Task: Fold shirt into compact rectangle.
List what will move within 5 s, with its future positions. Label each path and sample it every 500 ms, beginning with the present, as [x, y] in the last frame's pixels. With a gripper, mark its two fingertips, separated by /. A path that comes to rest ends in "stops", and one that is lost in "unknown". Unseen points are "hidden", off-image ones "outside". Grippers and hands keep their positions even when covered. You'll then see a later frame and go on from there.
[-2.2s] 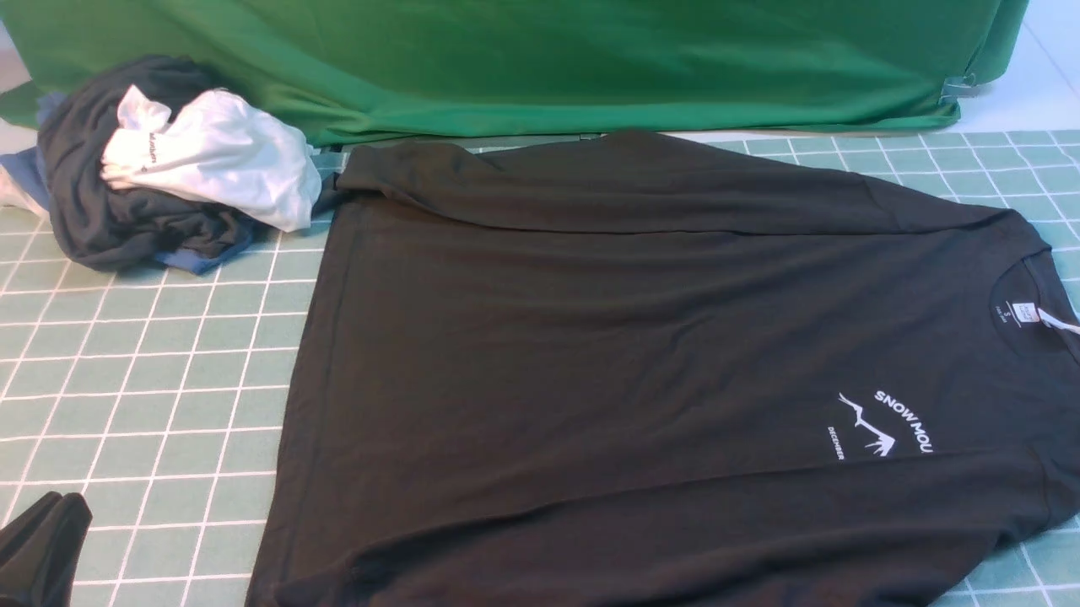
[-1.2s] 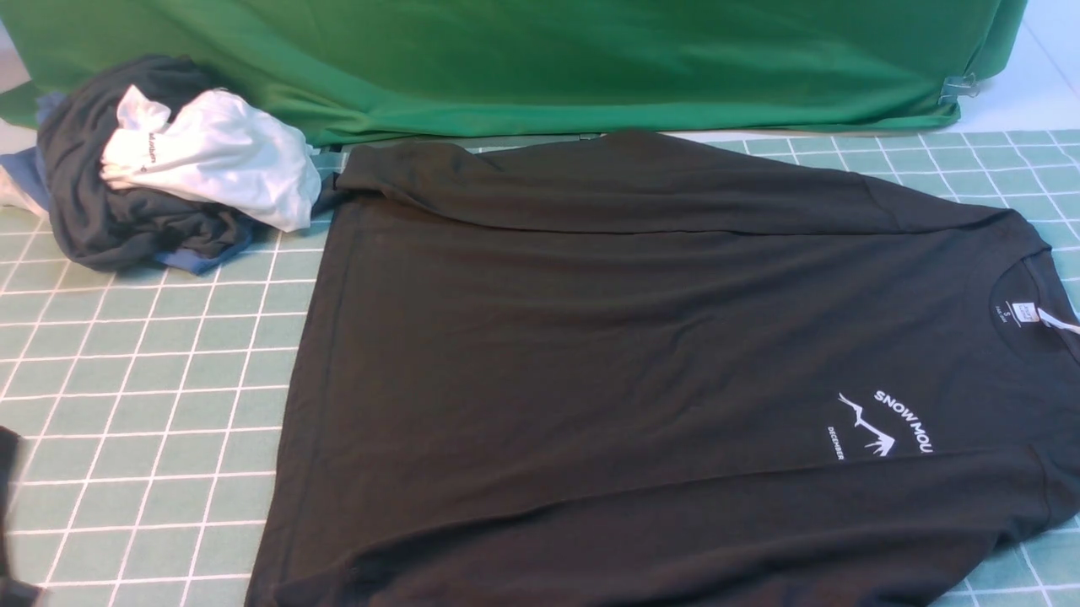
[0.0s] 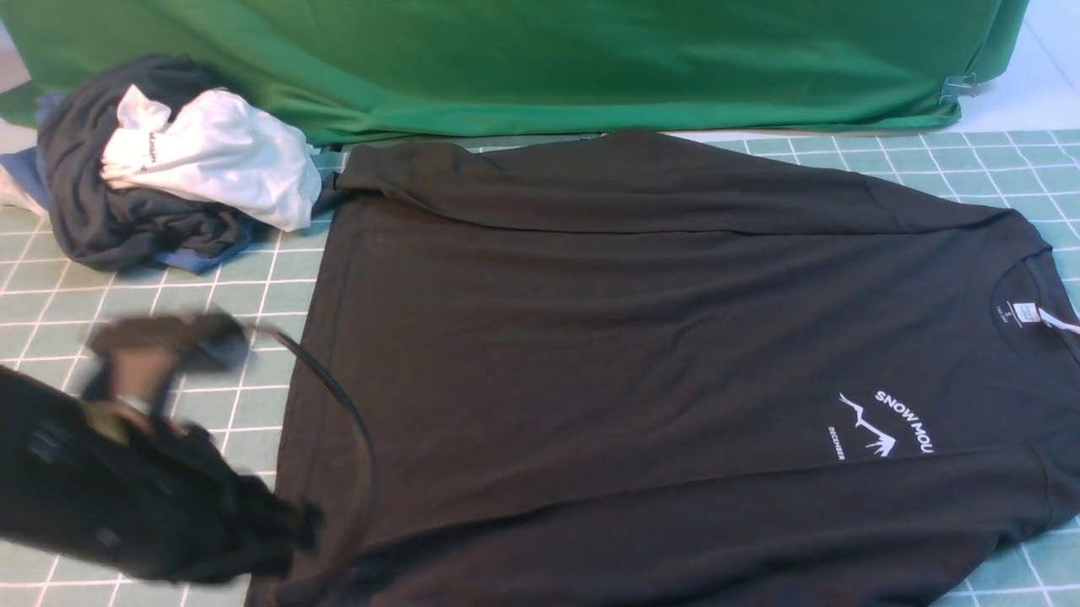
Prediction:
dark long-sleeve shirt: [655, 388] [655, 388] [655, 388] [655, 388] [648, 384] [631, 371] stops
robot's left gripper: [281, 554]/[282, 554] [301, 560]/[317, 570] [307, 544]/[378, 596] outside [352, 344]/[357, 347] [332, 278]/[336, 279] [270, 262]/[327, 287] [287, 184]/[361, 204] [299, 244]/[367, 257] [348, 170]/[378, 158] [380, 215]/[410, 189]

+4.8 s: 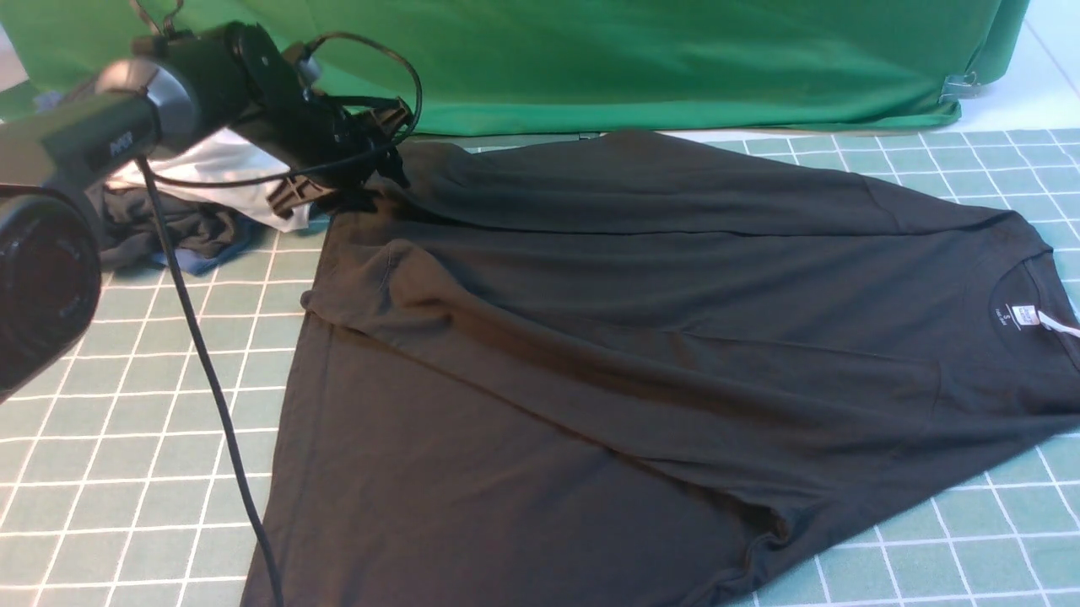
dark long-sleeve shirt: [631, 371] [631, 371] [631, 373] [630, 376] [627, 386] [624, 391] [624, 391] [624, 391] [624, 391] [624, 391] [615, 401]
robot's left gripper: [377, 203]/[406, 182] [377, 194]/[403, 168] [387, 157]/[388, 156] [358, 127]/[360, 127] [328, 279]/[330, 279] [316, 372]/[346, 368] [257, 421]/[332, 429] [249, 451]/[319, 455] [190, 585]/[273, 595] outside outside

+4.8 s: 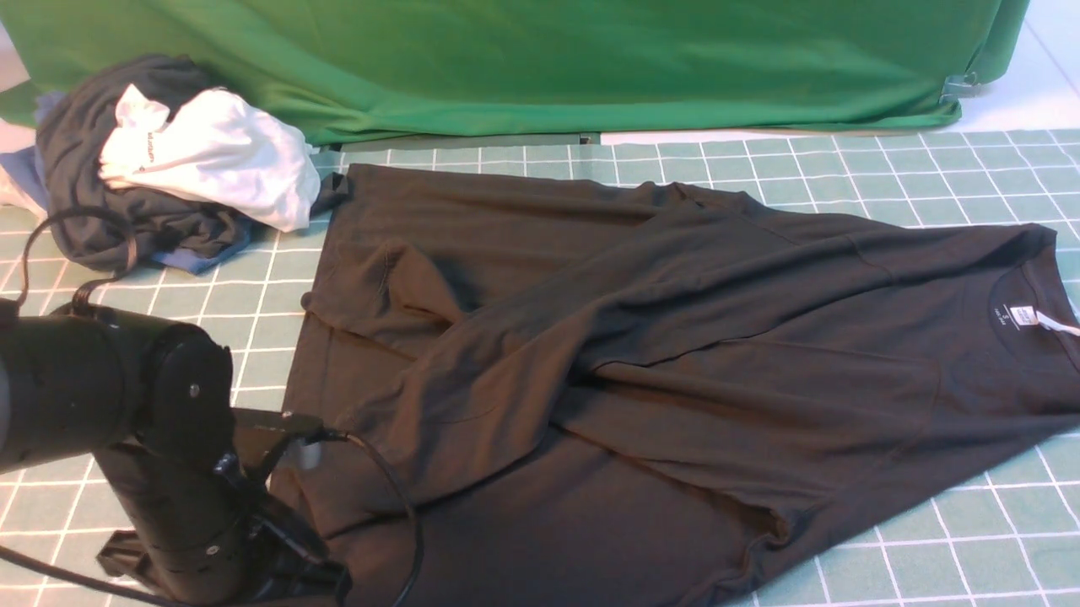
dark long-sleeve shirt: [624, 391] [601, 416] [577, 442] [577, 444] [577, 446] [591, 389] [591, 347] [588, 326] stops
robot's left gripper: outside outside outside outside outside [184, 409]/[186, 409] [212, 227]/[214, 226] [266, 213]/[267, 212] [254, 213]/[277, 209] [272, 159]/[298, 156] [593, 261]/[593, 261]
robot's right gripper: outside [1045, 495]/[1046, 494] outside/[833, 558] outside outside [783, 457]/[785, 451] [763, 298]/[765, 294] [711, 247]/[713, 243] [678, 242]/[701, 208] [741, 141]/[745, 137] [825, 144]/[826, 144]

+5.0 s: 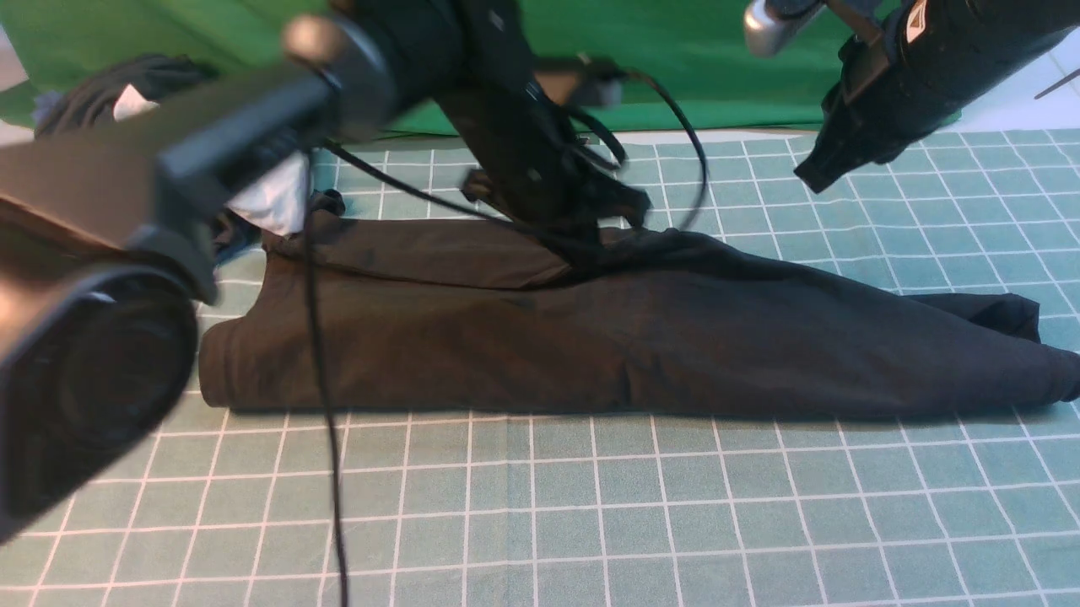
robot's left gripper: [593, 261]/[593, 261] [566, 277]/[567, 277] [543, 182]/[544, 183] [489, 220]/[491, 220] [439, 393]/[440, 393] [441, 394]/[442, 394] [442, 394]/[444, 394] [443, 397]/[444, 397] [443, 398]/[444, 398] [449, 373]/[450, 374] [451, 350]/[453, 350]
robot's right gripper: [825, 144]/[826, 144] [835, 177]/[835, 177] [834, 180]/[834, 179] [1061, 268]/[1063, 267] [962, 331]/[1004, 316] [951, 346]/[978, 336] [998, 280]/[1001, 279] [978, 265]/[1001, 252] [1071, 220]/outside [996, 355]/[998, 355] [1061, 333]/[1065, 332]

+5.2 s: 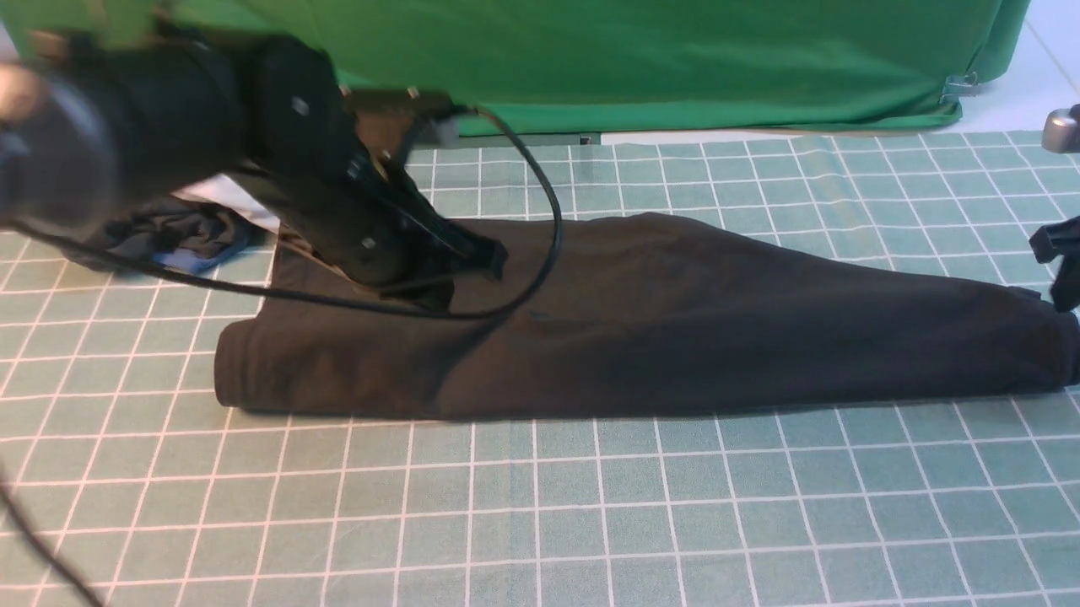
dark long-sleeve shirt: [604, 320] [604, 320] [621, 322] [660, 315] [649, 312] [577, 318] [562, 324] stops
robot's left gripper: [442, 299]/[443, 300] [366, 319]/[368, 320] [358, 337]/[360, 337] [304, 322]/[306, 323] [211, 349]/[213, 349] [169, 377]/[171, 377] [176, 369]/[177, 369] [184, 356]/[185, 355] [451, 290]/[452, 290] [420, 313]/[421, 313] [397, 281]/[399, 281]
robot's right gripper: [1059, 297]/outside [999, 340]/[1066, 340] [1049, 332]/[1056, 331] outside [804, 132]/[811, 132] [484, 227]/[491, 227] [392, 252]/[448, 262] [522, 184]/[547, 176] [772, 125]/[773, 125] [766, 127]/[766, 127] [741, 134]/[741, 134]

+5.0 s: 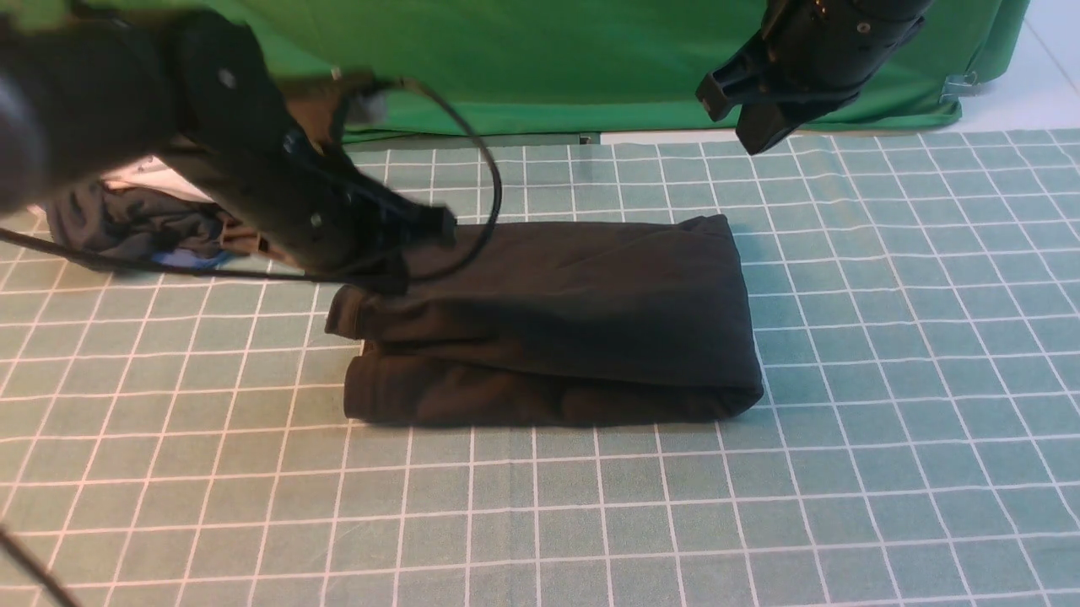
robot's left gripper: [397, 281]/[399, 281] [485, 275]/[486, 274] [446, 388]/[447, 388] [417, 301]/[419, 301] [402, 400]/[404, 400] [390, 353]/[392, 353] [294, 312]/[296, 312] [202, 521]/[204, 521] [157, 461]/[159, 461] [90, 309]/[92, 309] [62, 261]/[64, 261]
robot's right gripper: [741, 134]/[741, 134] [722, 126]/[723, 126] [723, 138]/[724, 138] [715, 161]/[716, 161] [728, 342]/[729, 342] [771, 383]/[772, 382] [700, 286]/[700, 285] [698, 355]/[698, 355] outside outside outside

